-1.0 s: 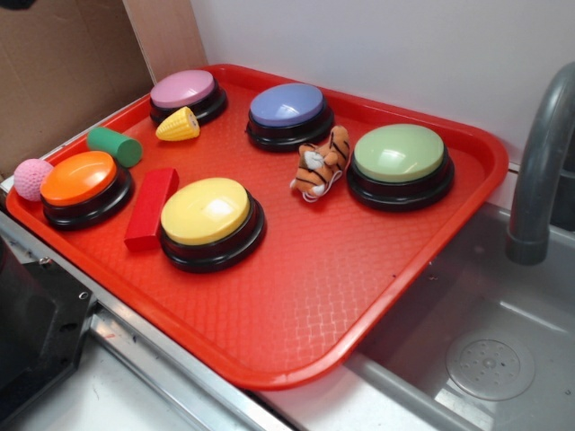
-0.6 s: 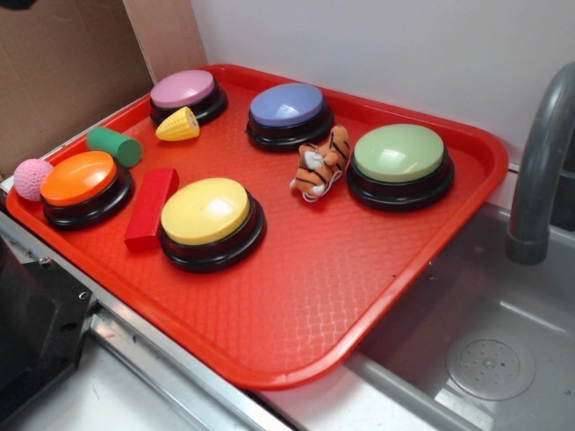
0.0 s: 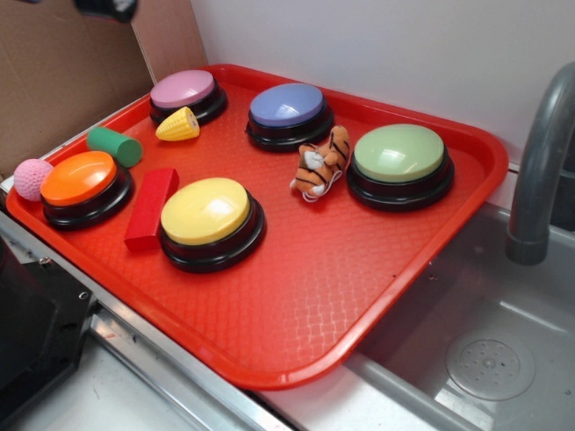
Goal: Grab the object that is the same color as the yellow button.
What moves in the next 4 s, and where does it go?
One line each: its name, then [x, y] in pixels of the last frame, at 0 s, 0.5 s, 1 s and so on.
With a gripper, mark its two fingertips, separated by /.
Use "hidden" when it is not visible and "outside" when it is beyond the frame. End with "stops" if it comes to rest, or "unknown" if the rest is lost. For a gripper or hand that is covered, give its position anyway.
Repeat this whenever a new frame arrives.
yellow toy corn: [179, 126] [179, 126] [179, 126] [179, 126] [180, 129] [181, 132] [182, 136] [185, 100] [186, 79]
robot's right gripper: [39, 4]/[110, 19] [84, 30]/[160, 34] [108, 81]/[174, 73] [138, 113]/[197, 103] [162, 127]/[218, 119] [174, 134]/[217, 126] [174, 132]/[211, 126] [178, 79]/[221, 78] [188, 80]/[232, 85]

